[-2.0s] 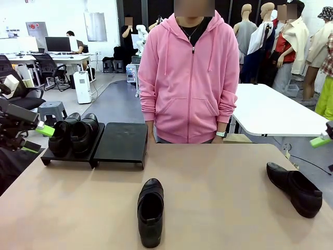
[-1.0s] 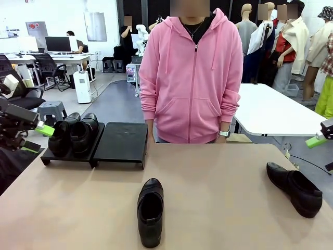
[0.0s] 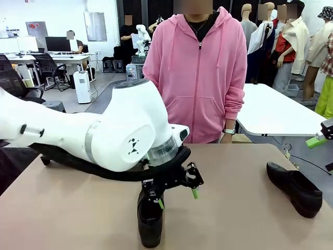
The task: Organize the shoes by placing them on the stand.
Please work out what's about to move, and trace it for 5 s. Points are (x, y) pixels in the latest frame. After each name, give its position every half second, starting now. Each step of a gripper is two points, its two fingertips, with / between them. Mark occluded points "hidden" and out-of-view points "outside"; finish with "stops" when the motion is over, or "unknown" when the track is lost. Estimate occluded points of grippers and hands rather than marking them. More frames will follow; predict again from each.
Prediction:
black leather shoe: (151, 213) (151, 213) (151, 213) (151, 213) (151, 213) (151, 212) (137, 193) (96, 159) (96, 158) (99, 152) (108, 124)
robot's left gripper: (195, 198)/(165, 206) (191, 203)/(160, 210) (178, 202)/(149, 204) (177, 212)/(151, 214) (171, 214)/(159, 214) (164, 214)/(163, 214) (152, 201)/(151, 201) (101, 161)/(99, 161) (105, 165)/(104, 165) (107, 157)/(106, 157) (114, 123)/(114, 123)

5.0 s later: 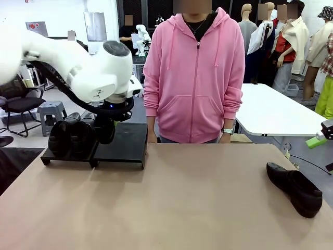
black leather shoe: (108, 124) (116, 133) (113, 135) stops
robot's left gripper: (114, 123)/(114, 123) (122, 135)/(121, 135) (119, 134)/(118, 134) (123, 135)/(114, 134) (132, 127)/(111, 124) (107, 146)/(82, 150) (80, 147)/(62, 162) (79, 147)/(61, 162) (80, 157)/(62, 172) stops
robot's right gripper: (327, 169)/(308, 145) (327, 169)/(308, 145) (327, 169)/(308, 145) (327, 169)/(308, 145) (327, 169)/(307, 146) (327, 169)/(307, 146) (327, 169)/(308, 146) (327, 169)/(308, 146) (327, 169)/(308, 146) (327, 169)/(308, 146) (323, 171)/(300, 151)

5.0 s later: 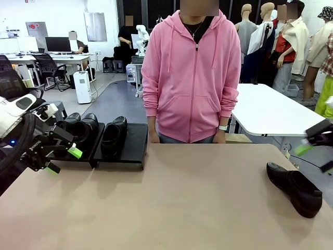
black leather shoe: (296, 189) (296, 189) (296, 189) (296, 189) (296, 189) (294, 189) (296, 185) (315, 162) (318, 167) (299, 168) (216, 191)
robot's right gripper: (323, 171)/(300, 151) (301, 160)/(271, 155) (304, 168)/(276, 164) (296, 179)/(270, 173) (291, 185)/(270, 179) (287, 184)/(278, 182) (285, 183)/(283, 182) (306, 158)/(304, 158) (313, 159)/(311, 159) (285, 162)/(283, 162) (205, 184)/(204, 184)

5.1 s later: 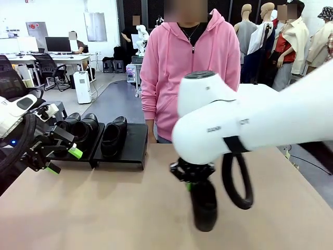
black leather shoe: (200, 195) (176, 202) (170, 206) stops
robot's left gripper: (80, 156)/(60, 171) (80, 156)/(60, 170) (80, 156)/(60, 171) (80, 156)/(60, 171) (80, 156)/(60, 170) (80, 156)/(60, 170) (80, 156)/(60, 170) (80, 156)/(60, 170) (80, 156)/(60, 170) (81, 157)/(61, 171) (146, 197)/(117, 206)
robot's right gripper: (193, 188)/(191, 188) (159, 195)/(158, 195) (160, 200)/(159, 199) (161, 199)/(155, 198) (180, 175)/(160, 171) (271, 160)/(247, 147) (297, 176)/(274, 158) stops

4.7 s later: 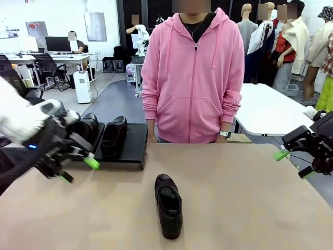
black leather shoe: (169, 206) (169, 206) (169, 206) (169, 206) (169, 206) (168, 207) (164, 191) (148, 170) (143, 167) (143, 161) (139, 148)
robot's left gripper: (95, 167)/(73, 180) (164, 201)/(135, 207) (167, 198)/(138, 203) (166, 200)/(140, 206) (166, 204)/(147, 208) (160, 206)/(154, 207) (158, 198)/(157, 198) (125, 160)/(124, 160) (137, 172)/(136, 172) (130, 148)/(129, 149) (133, 130)/(133, 130)

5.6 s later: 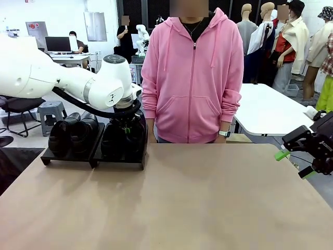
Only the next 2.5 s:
robot's left gripper: (128, 132)/(128, 132) (132, 132)/(126, 133) (145, 125)/(126, 126) (126, 150)/(101, 160) (74, 151)/(58, 174) (77, 151)/(60, 174)

